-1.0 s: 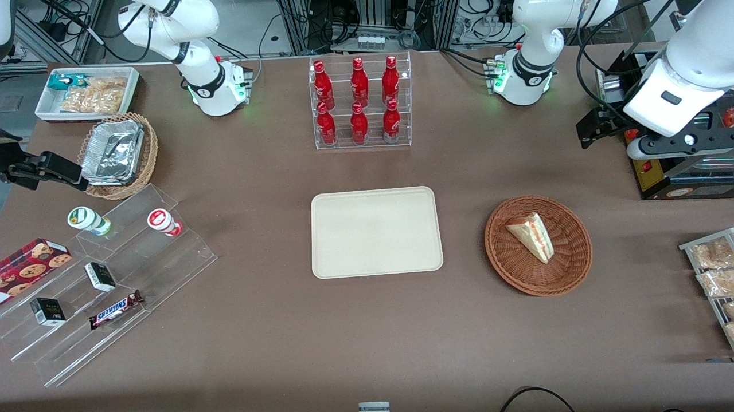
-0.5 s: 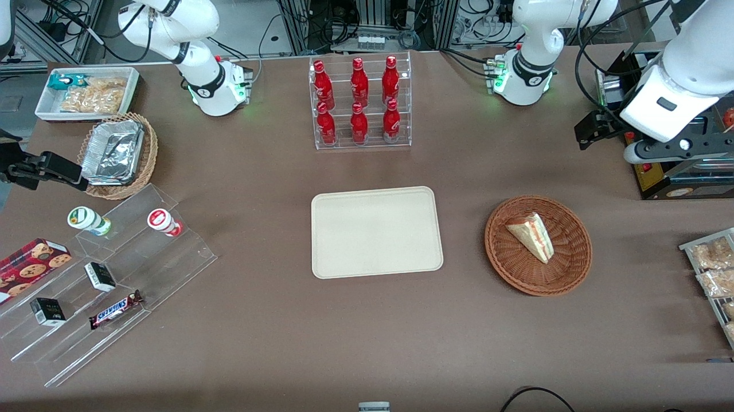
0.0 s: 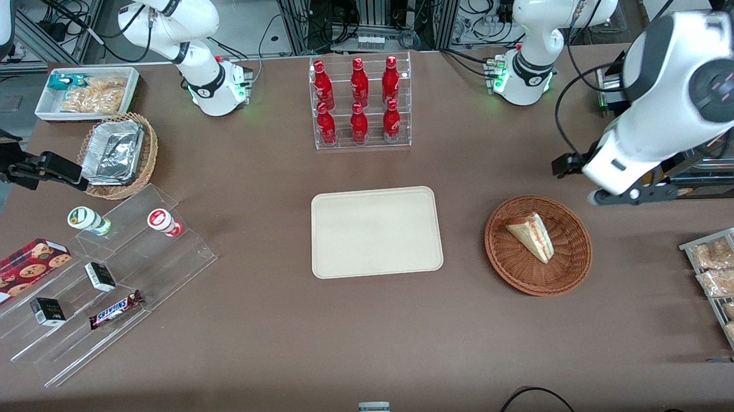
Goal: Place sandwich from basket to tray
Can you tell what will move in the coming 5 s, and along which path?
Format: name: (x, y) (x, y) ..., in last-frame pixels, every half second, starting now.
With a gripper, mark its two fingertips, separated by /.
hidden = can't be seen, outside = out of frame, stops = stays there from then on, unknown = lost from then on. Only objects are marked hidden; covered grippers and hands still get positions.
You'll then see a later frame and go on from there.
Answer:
wrapped triangular sandwich: (531, 236) (531, 236) (531, 237) (532, 239) (532, 239) (534, 246) (483, 240) (430, 233) (390, 230) (383, 235) (377, 240)
gripper: (560, 175)/(604, 171) (526, 208)/(558, 197) (518, 224)/(543, 206) (516, 233)/(540, 214) (519, 233)/(536, 218) (529, 236)/(533, 232) (494, 229)/(498, 228) (430, 205)/(435, 205) (387, 213)/(391, 213) (374, 224)/(379, 224) (369, 230)/(394, 229)

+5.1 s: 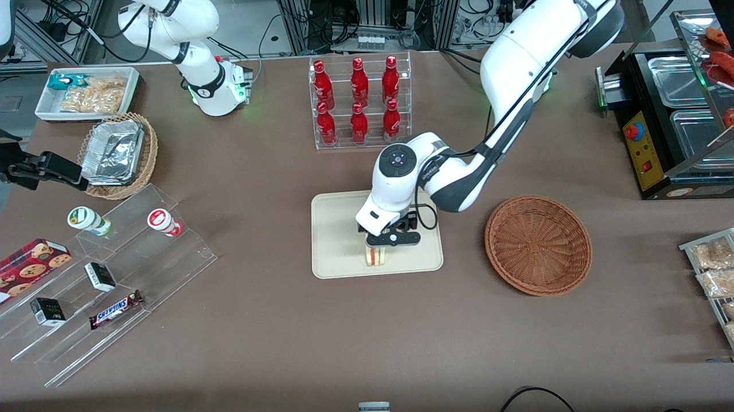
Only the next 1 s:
gripper: (370, 235)/(400, 233) (404, 245)/(440, 238) (493, 204)/(535, 195)

